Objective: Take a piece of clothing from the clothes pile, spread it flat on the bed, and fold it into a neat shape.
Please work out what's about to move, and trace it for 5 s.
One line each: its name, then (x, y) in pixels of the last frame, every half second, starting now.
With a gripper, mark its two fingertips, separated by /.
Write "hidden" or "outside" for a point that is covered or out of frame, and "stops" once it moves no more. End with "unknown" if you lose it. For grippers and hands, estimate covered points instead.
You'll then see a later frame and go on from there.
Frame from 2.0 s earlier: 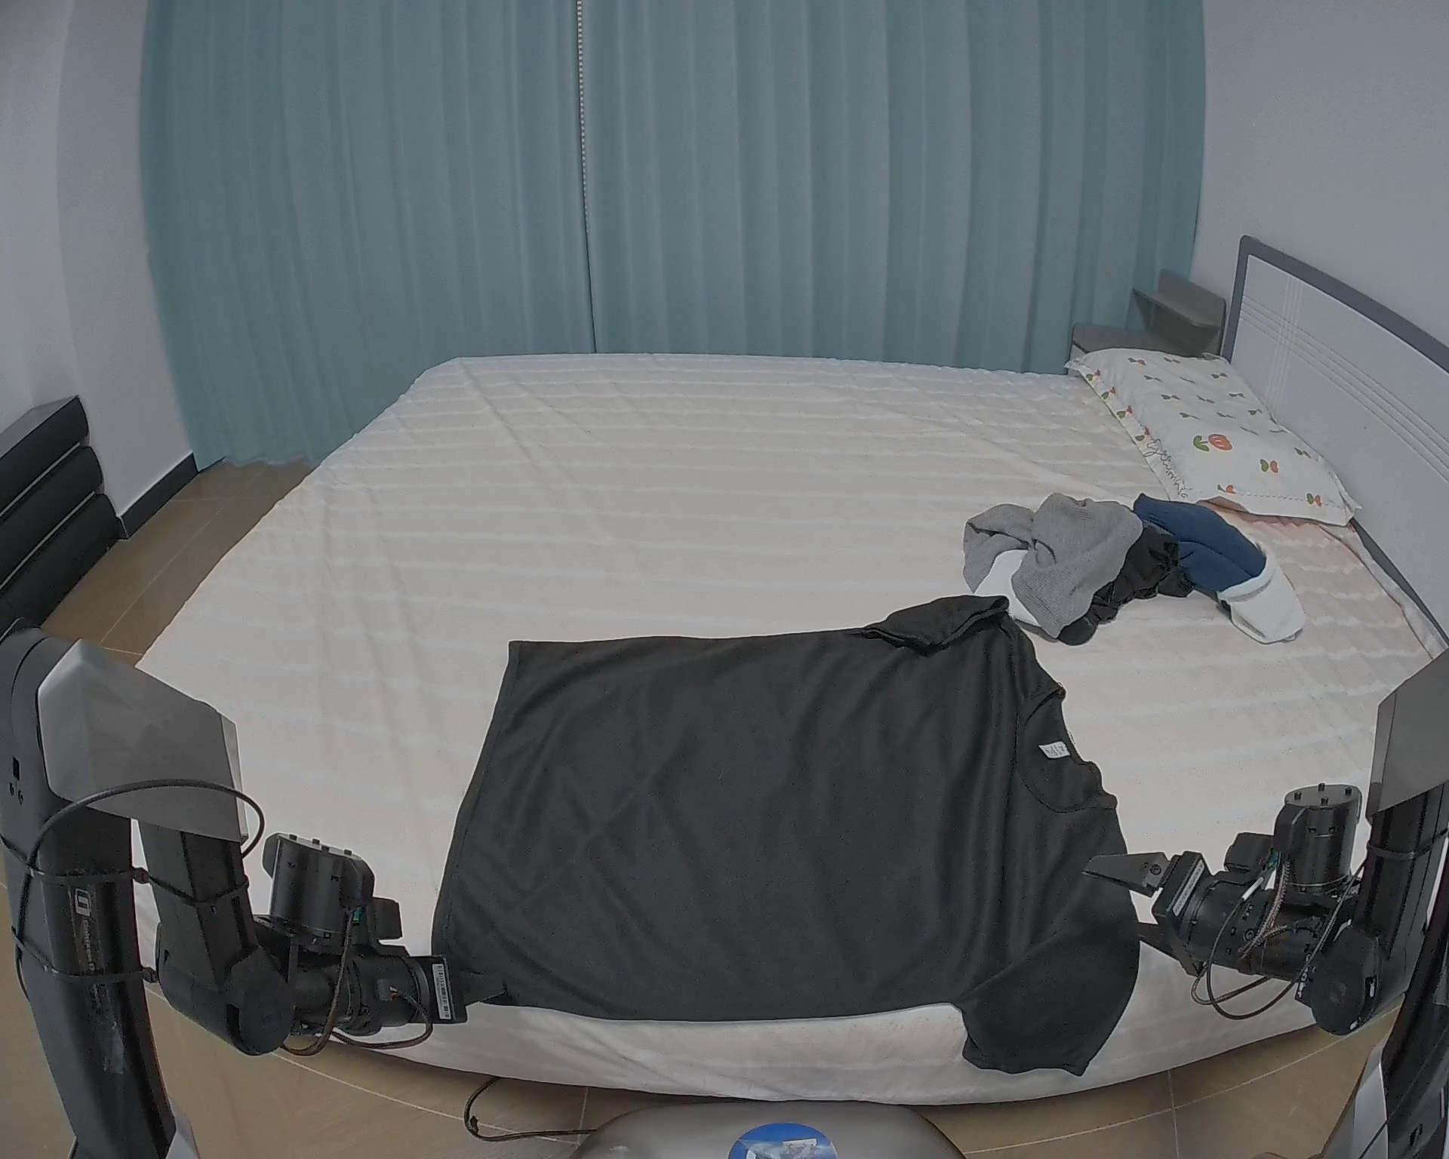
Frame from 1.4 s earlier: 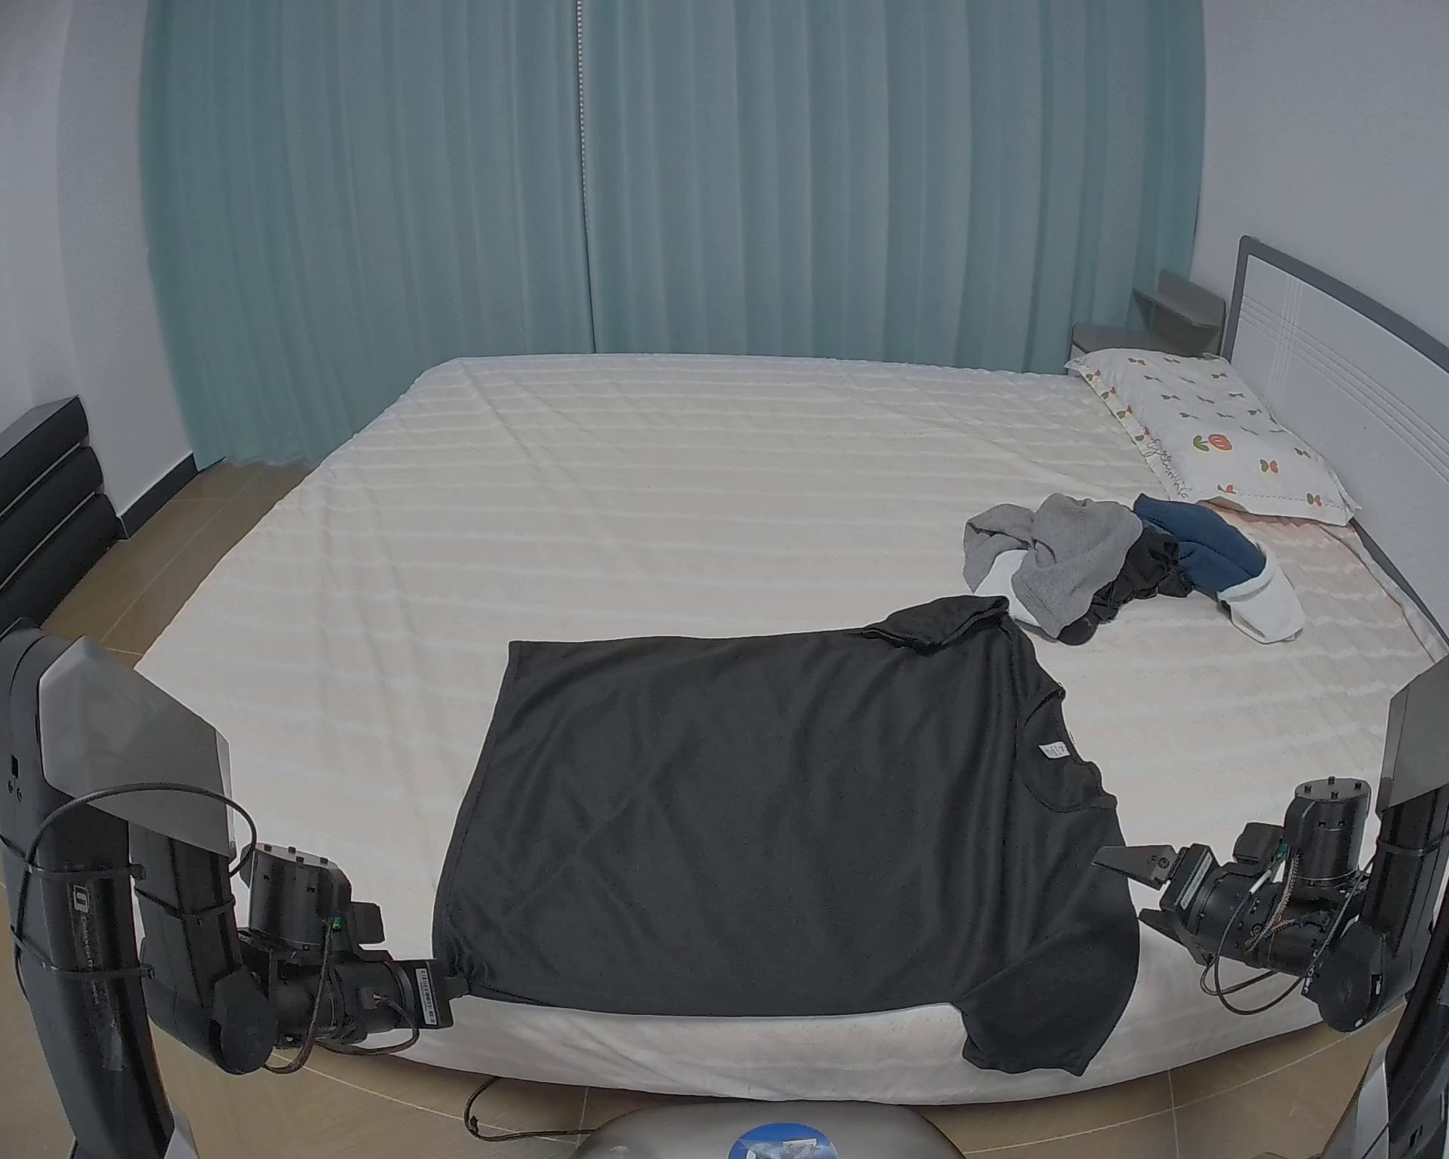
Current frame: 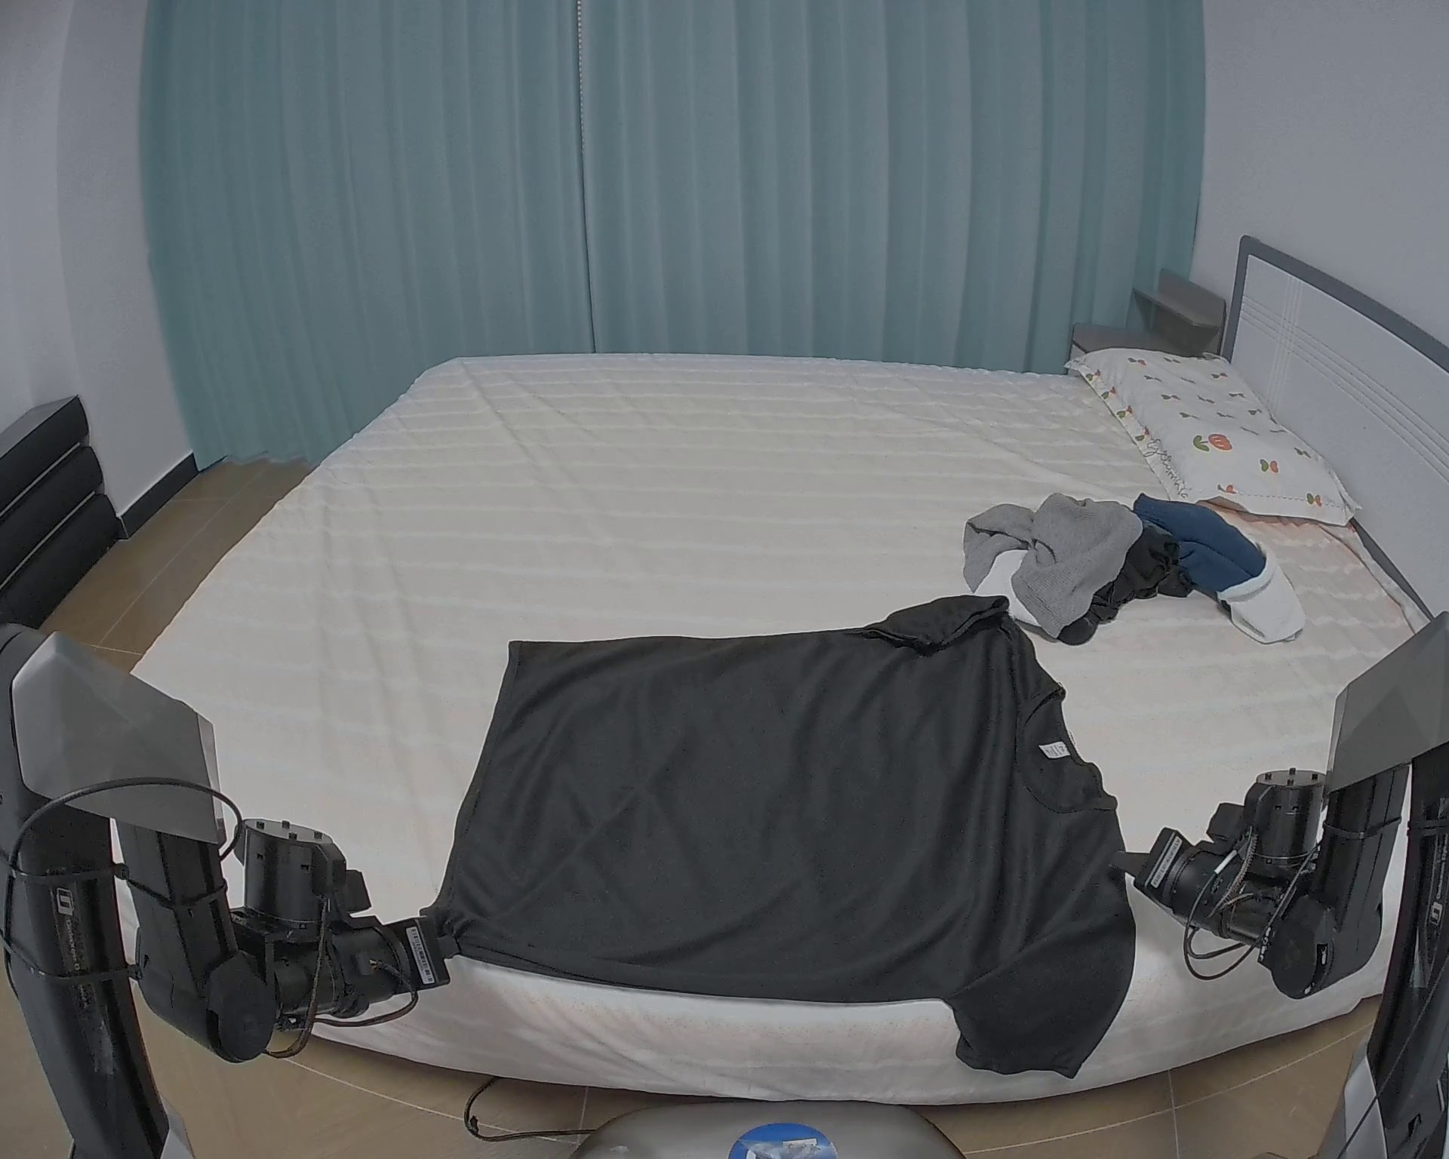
black T-shirt: (813, 822) (812, 821) (809, 819) (806, 817) (806, 817) (806, 817) (806, 817) (806, 818) (807, 827) (807, 844) (805, 867)
robot's left gripper: (446, 946)/(451, 945) (447, 948)/(453, 947) (447, 949)/(453, 948) (448, 953)/(454, 952) (448, 954)/(454, 953) (447, 955)/(452, 954) (447, 956)/(452, 954) (446, 957)/(451, 957) (438, 981)/(443, 981) (425, 1008)/(431, 1009) (416, 1035)/(422, 1036)
robot's right gripper: (1119, 850)/(1121, 853) (1091, 854)/(1145, 892) (1095, 875)/(1105, 881) (1089, 838)/(1098, 843) (1097, 839)/(1150, 878) (1091, 927)/(1145, 951) (1085, 956)/(1116, 968) (1117, 952)/(1120, 954) (1146, 1000)/(1150, 1002) (1169, 1024)/(1172, 1025) (1182, 1032)/(1185, 1033)

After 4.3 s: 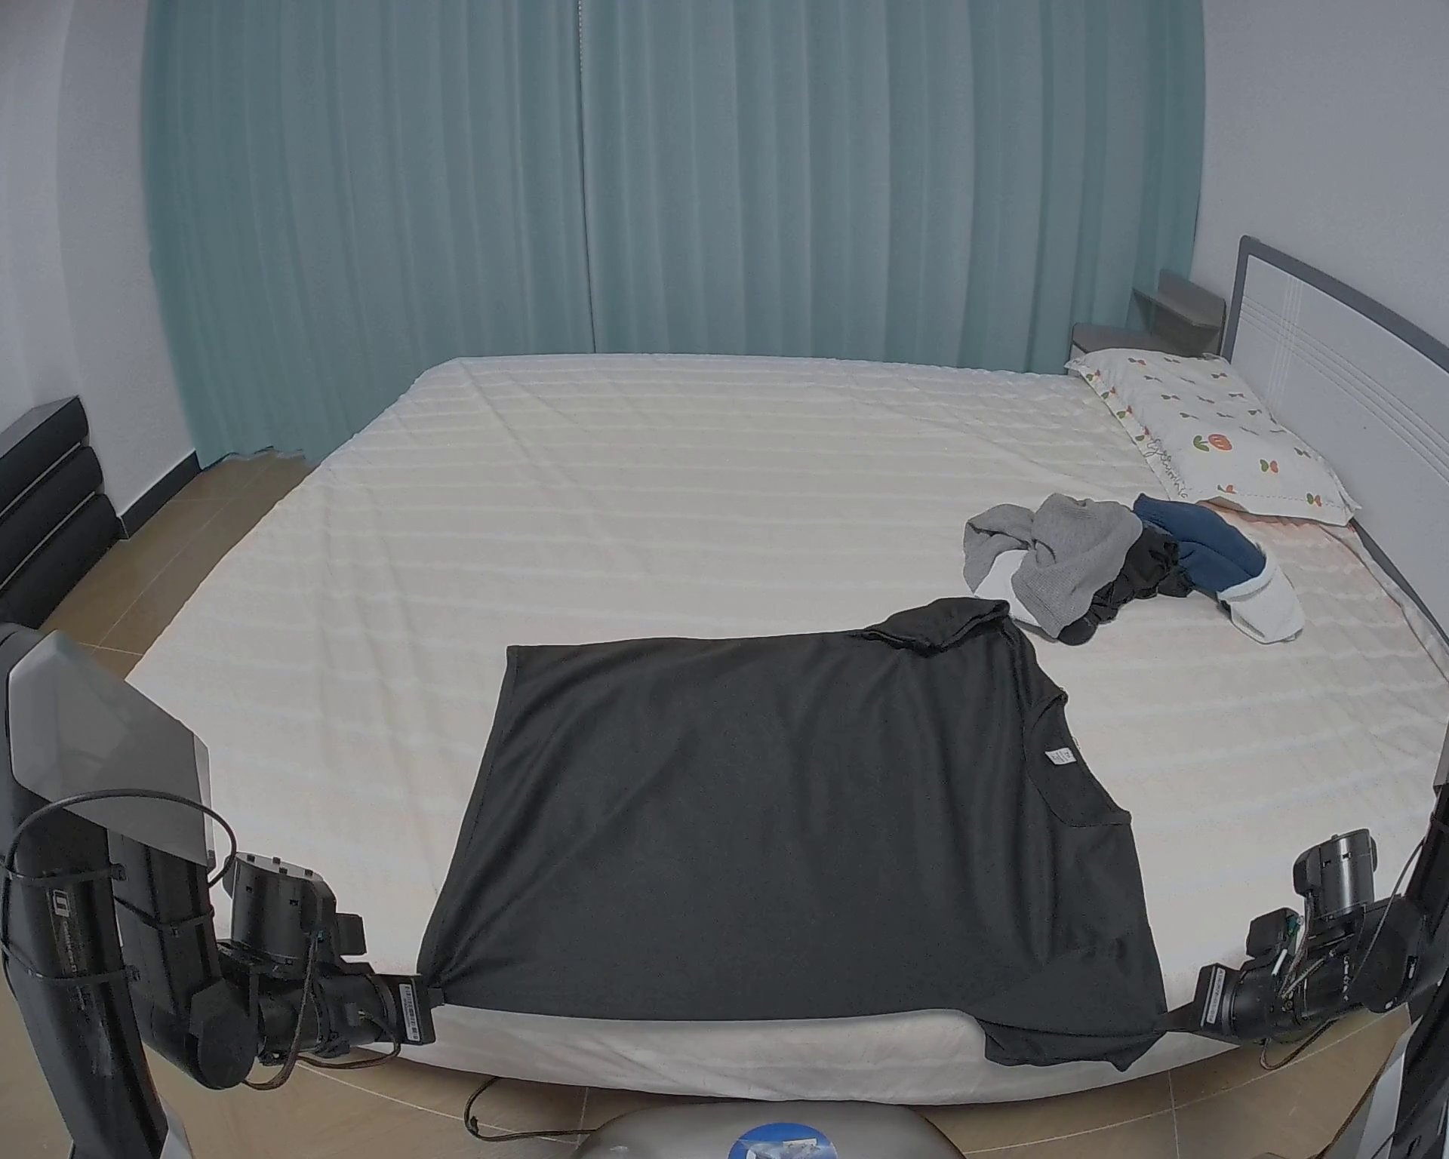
black T-shirt: (808, 835) (806, 858) (804, 881) (801, 903) (800, 903) (795, 863) (795, 853) stops
robot's left gripper: (429, 996)/(435, 996) (420, 1017)/(426, 1018) (407, 1048)/(414, 1049) (395, 1069)/(401, 1071) (393, 1047)/(399, 1049) (412, 936)/(418, 935) (411, 921)/(417, 919) (404, 920)/(410, 918) (419, 902)/(425, 900) (443, 885)/(449, 882) (459, 876)/(464, 873)
robot's right gripper: (1162, 1015)/(1166, 1016) (1179, 1030)/(1183, 1031) (1185, 1054)/(1189, 1055) (1192, 1072)/(1196, 1072) (1203, 1048)/(1207, 1047) (1206, 935)/(1209, 936) (1205, 892)/(1209, 893) (1190, 873)/(1194, 874) (1182, 859)/(1185, 860) (1152, 828)/(1156, 829) (1126, 821)/(1130, 823)

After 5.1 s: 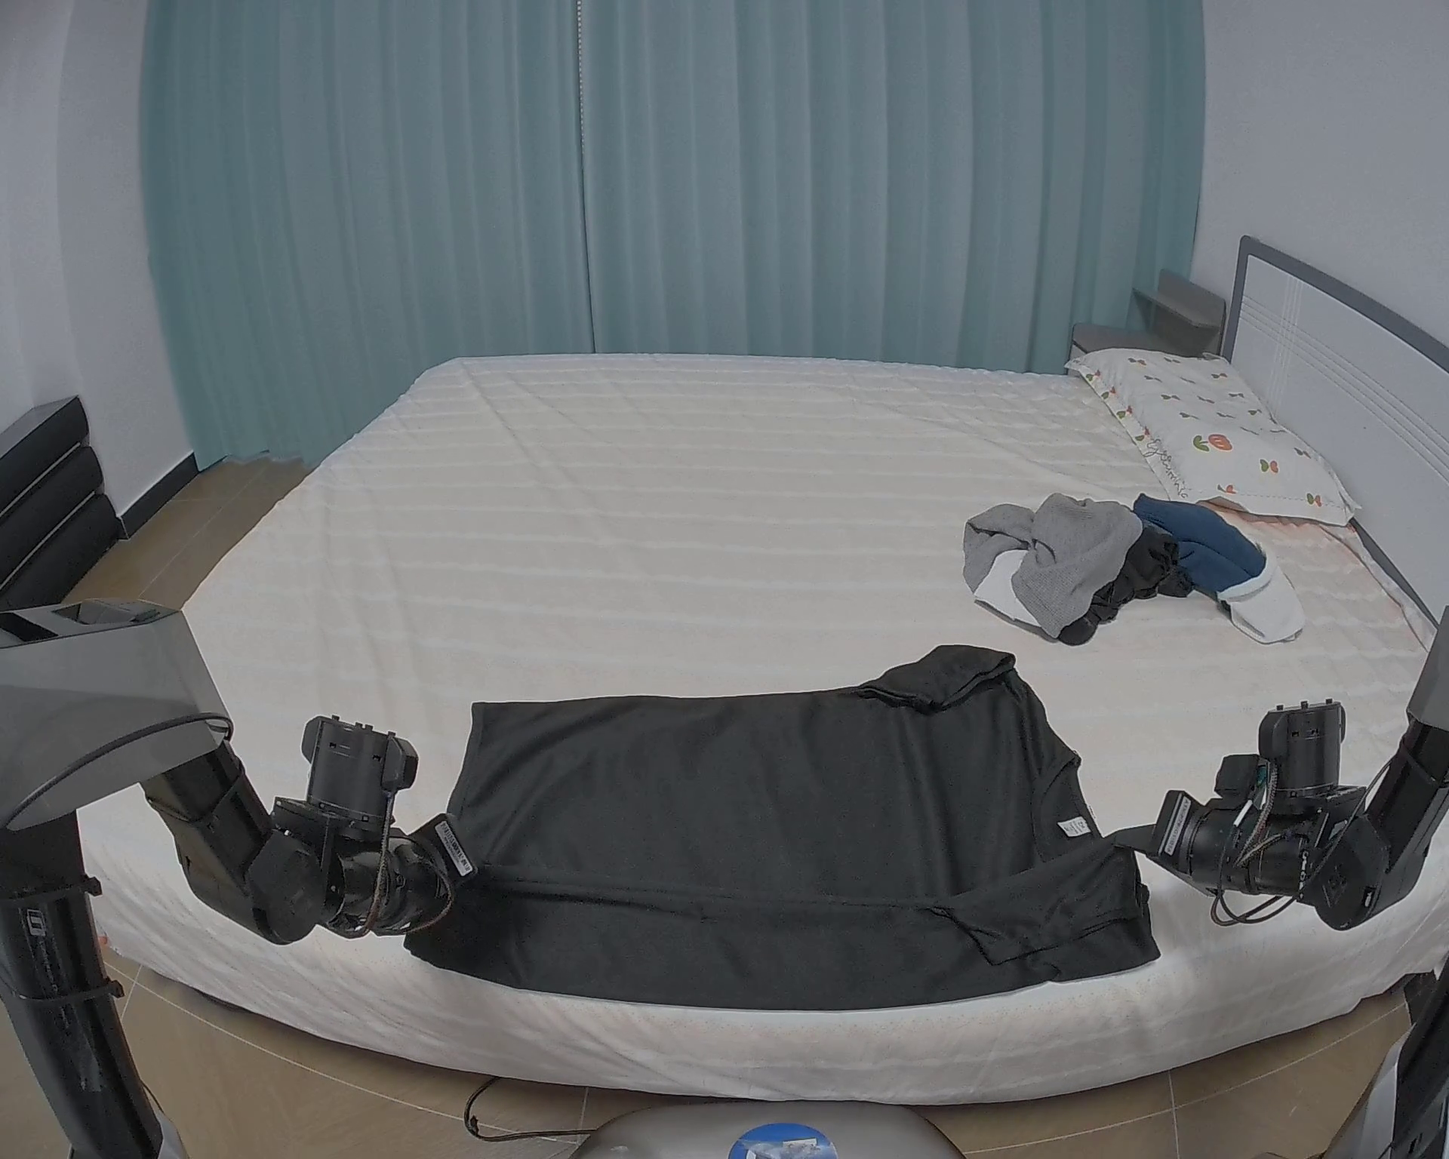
robot's left gripper: (460, 875)/(465, 872) (456, 877)/(461, 874) (457, 878)/(462, 875) (418, 899)/(494, 842) (416, 893)/(479, 823) stops
robot's right gripper: (1123, 828)/(1127, 830) (1120, 825)/(1123, 827) (1117, 832)/(1120, 835) (1093, 803)/(1145, 858) (1109, 797)/(1153, 868) (1061, 856)/(1105, 934) (1050, 858)/(1094, 933) (1044, 855)/(1090, 928) (1059, 891)/(1066, 900) (1067, 895)/(1070, 899) (1076, 897)/(1078, 901)

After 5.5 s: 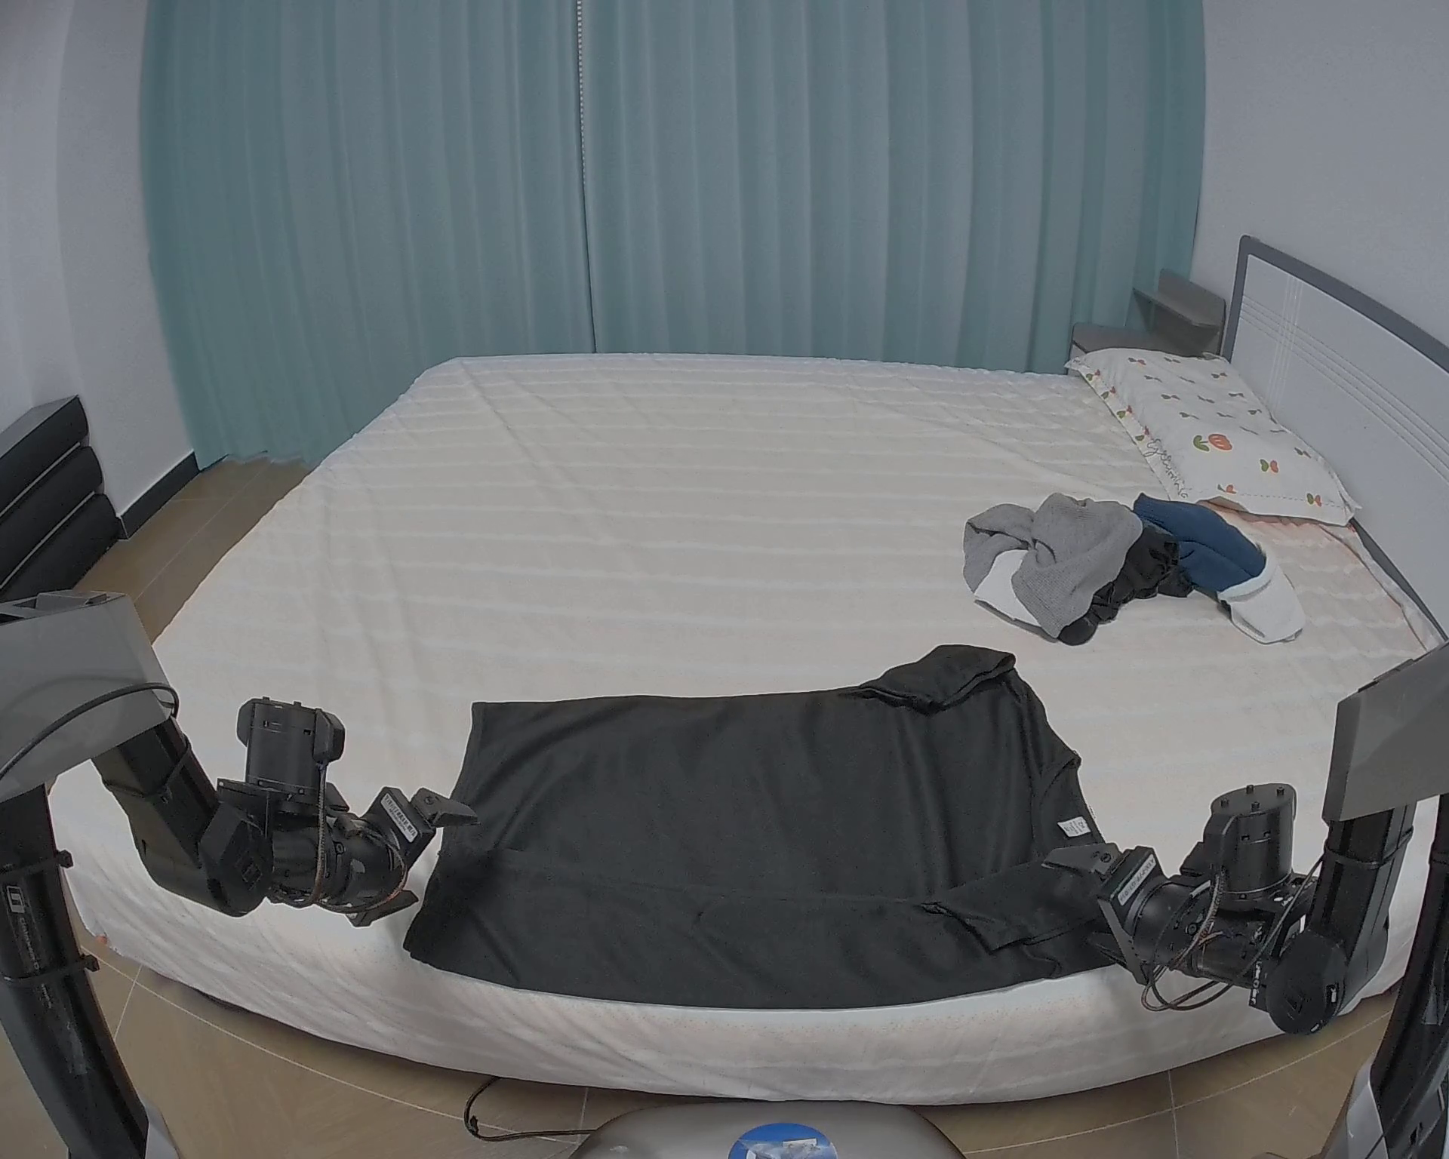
robot's left gripper: (415, 896)/(473, 820) (415, 895)/(473, 820) (416, 896)/(475, 821) (417, 896)/(475, 821) (417, 896)/(475, 821) (417, 896)/(475, 821) (416, 898)/(475, 823) (416, 899)/(475, 825) (416, 899)/(475, 825) (417, 896)/(475, 821) (417, 872)/(466, 789)
robot's right gripper: (1053, 850)/(1092, 927) (1031, 842)/(1067, 918) (1025, 866)/(1064, 939) (1035, 863)/(1063, 917) (1055, 891)/(1057, 895) (1063, 895)/(1065, 899) (1056, 921)/(1069, 938) (1069, 851)/(1111, 921) (1056, 847)/(1095, 920) (1051, 871)/(1094, 940) (1092, 825)/(1117, 908)

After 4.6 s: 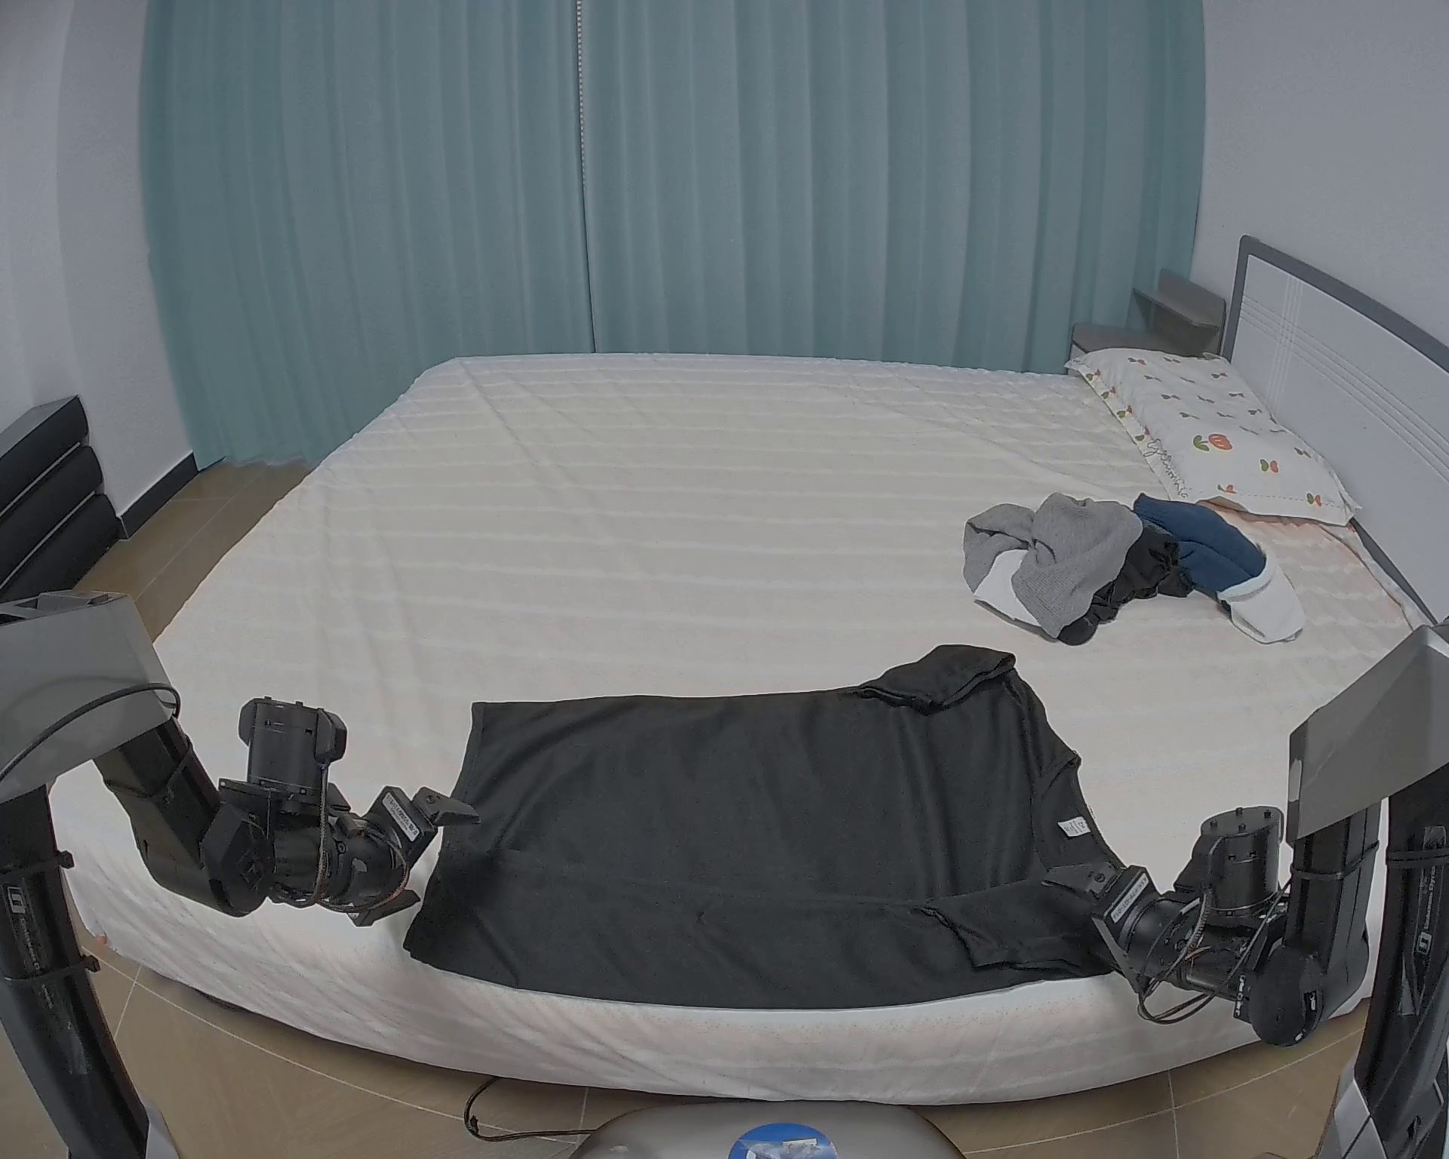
black T-shirt: (786, 847) (786, 851) (786, 878) (786, 878) (785, 888) (783, 919) stops
robot's left gripper: (417, 895)/(474, 819) (414, 871)/(463, 788) (414, 860)/(463, 776) (413, 859)/(461, 775) (410, 860)/(457, 775) (412, 818)/(457, 734) (413, 793)/(459, 712) (421, 762)/(480, 698) (433, 777)/(493, 716) (445, 777)/(506, 721) (452, 736)/(455, 733)
robot's right gripper: (1055, 868)/(1096, 938) (1097, 820)/(1120, 904) (1098, 819)/(1120, 903) (1098, 819)/(1120, 903) (1098, 818)/(1121, 902) (1094, 824)/(1117, 907) (1091, 835)/(1116, 917) (1087, 843)/(1114, 923) (1082, 849)/(1111, 927) (1082, 849)/(1111, 927) (1087, 830)/(1118, 905)

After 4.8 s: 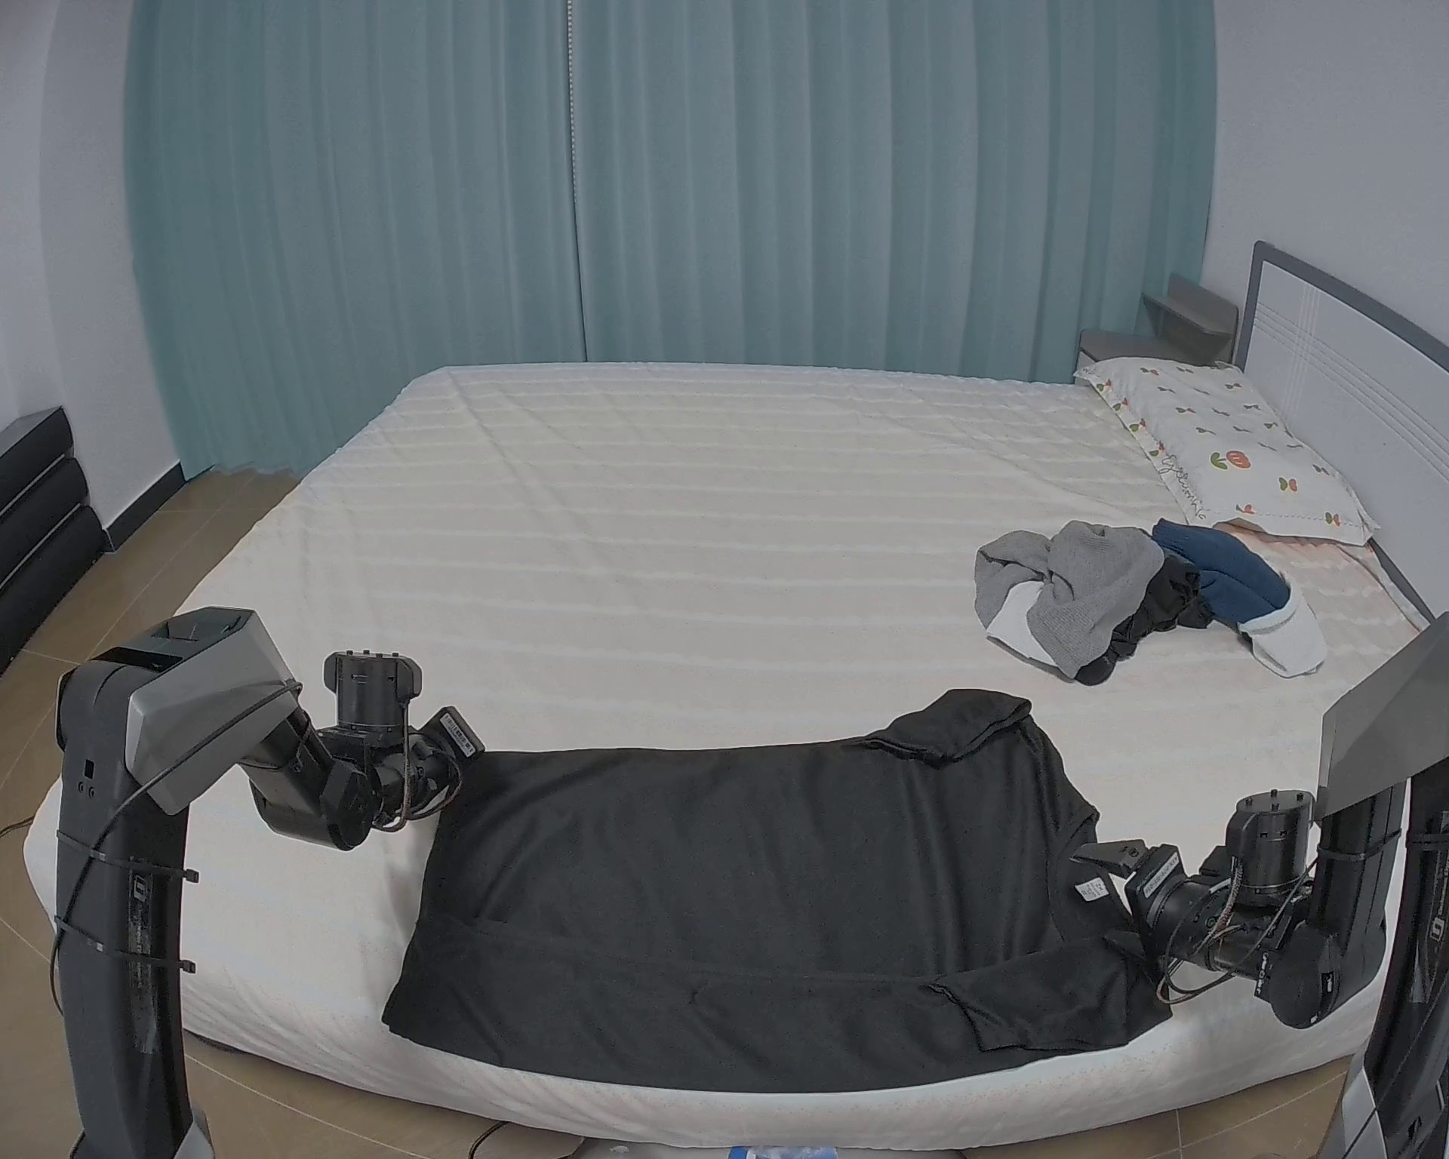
robot's left gripper: (460, 752)/(468, 745) (446, 738)/(449, 734) (444, 745)/(447, 742) (443, 746)/(446, 743) (443, 745)/(446, 741) (432, 734)/(435, 730) (423, 730)/(426, 726) (419, 732)/(422, 728) (418, 755)/(422, 752) (416, 761)/(419, 758) (402, 774)/(406, 771)
robot's right gripper: (1084, 844)/(1112, 922) (1077, 787)/(1123, 846) (1036, 704)/(1095, 750) (999, 694)/(1060, 734) (1042, 721)/(1045, 724) (1067, 683)/(1070, 686) (1078, 679)/(1080, 682) (1081, 705)/(1084, 708) (1085, 747)/(1087, 750) (1085, 751)/(1088, 753) (1102, 772)/(1104, 775)

